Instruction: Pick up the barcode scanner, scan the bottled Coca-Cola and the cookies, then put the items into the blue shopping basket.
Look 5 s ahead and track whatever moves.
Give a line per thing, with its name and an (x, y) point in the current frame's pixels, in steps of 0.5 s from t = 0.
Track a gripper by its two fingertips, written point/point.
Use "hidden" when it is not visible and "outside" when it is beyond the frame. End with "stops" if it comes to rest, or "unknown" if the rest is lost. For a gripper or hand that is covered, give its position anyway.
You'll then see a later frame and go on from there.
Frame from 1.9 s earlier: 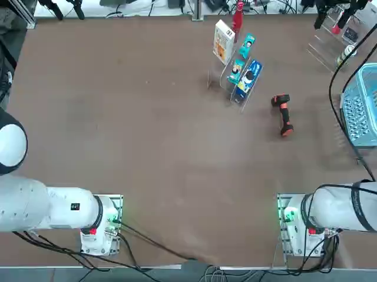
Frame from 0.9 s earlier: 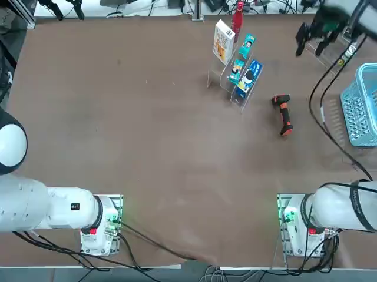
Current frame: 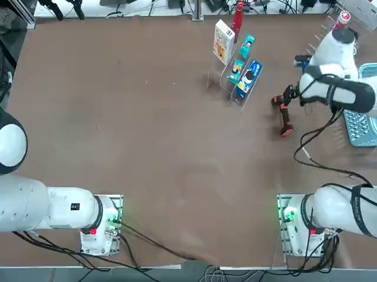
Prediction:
black and orange barcode scanner: (284, 114) (284, 114) (284, 114) (284, 114) (285, 99) (287, 84) (289, 69) (282, 57) (274, 57) (271, 58) (269, 58)
right gripper: (285, 105)/(302, 105) (279, 109)/(294, 109) (276, 113)/(289, 113) (277, 114)/(286, 114) (279, 99)/(288, 99) (280, 83)/(290, 84) (282, 68)/(292, 69) (275, 56)/(284, 57) (269, 53)/(275, 57) (266, 53)/(270, 58) (265, 53)/(268, 58)

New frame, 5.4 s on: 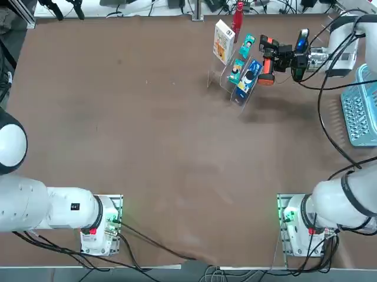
black and orange barcode scanner: (268, 59) (262, 57) (256, 57) (251, 57) (249, 61) (247, 63) (247, 61) (245, 64) (244, 71) (242, 76) (239, 81)
right gripper: (265, 53)/(266, 59) (259, 53)/(260, 58) (254, 52)/(255, 58) (249, 52)/(249, 58) (247, 56)/(247, 62) (246, 58)/(245, 63) (246, 56)/(246, 62) (243, 58)/(243, 64) (243, 65)/(243, 71) (241, 70)/(240, 76) (238, 75)/(237, 81)

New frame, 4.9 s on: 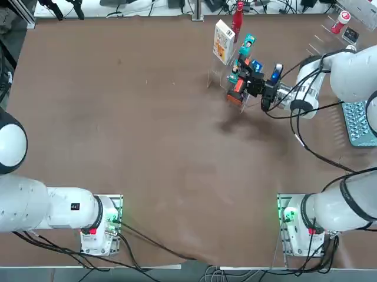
black and orange barcode scanner: (240, 80) (237, 83) (236, 83) (237, 82) (242, 78) (260, 70) (279, 67) (282, 78) (286, 88) (289, 98) (290, 103)
right gripper: (239, 74)/(238, 80) (236, 77)/(235, 83) (235, 78)/(234, 83) (236, 76)/(235, 82) (240, 73)/(240, 79) (257, 65)/(258, 71) (274, 62)/(278, 67) (277, 75)/(283, 78) (280, 87)/(287, 89) (282, 98)/(291, 99) (283, 102)/(292, 103)

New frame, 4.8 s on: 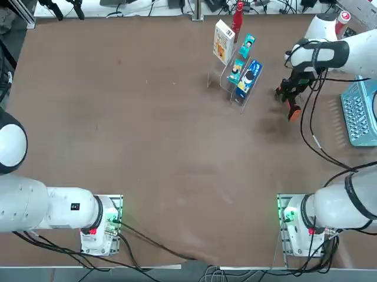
right gripper: (283, 100)/(292, 102) (284, 103)/(293, 104) (282, 104)/(295, 103) (282, 73)/(296, 71) (281, 42)/(297, 39) (273, 22)/(287, 20) (256, 11)/(266, 12) (243, 12)/(252, 10) (235, 13)/(245, 10) stops

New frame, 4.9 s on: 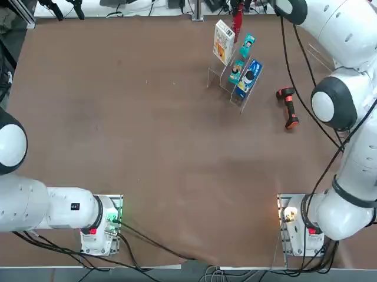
red Coca-Cola bottle: (237, 22) (237, 22) (237, 22) (237, 22) (237, 22) (247, 21) (278, 18) (317, 19) (353, 32) (369, 50) (374, 70)
right gripper: (233, 15)/(246, 12) (233, 14)/(246, 11) (233, 13)/(246, 10) (235, 12)/(244, 10) (235, 12)/(244, 10) (245, 9)/(254, 7) outside outside (355, 8)/(361, 6) outside outside

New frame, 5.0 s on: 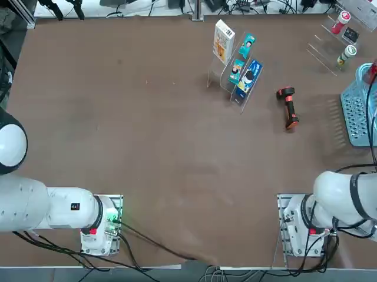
red Coca-Cola bottle: (374, 70) hidden hidden (376, 94) (376, 97) (375, 97) (375, 99) stops

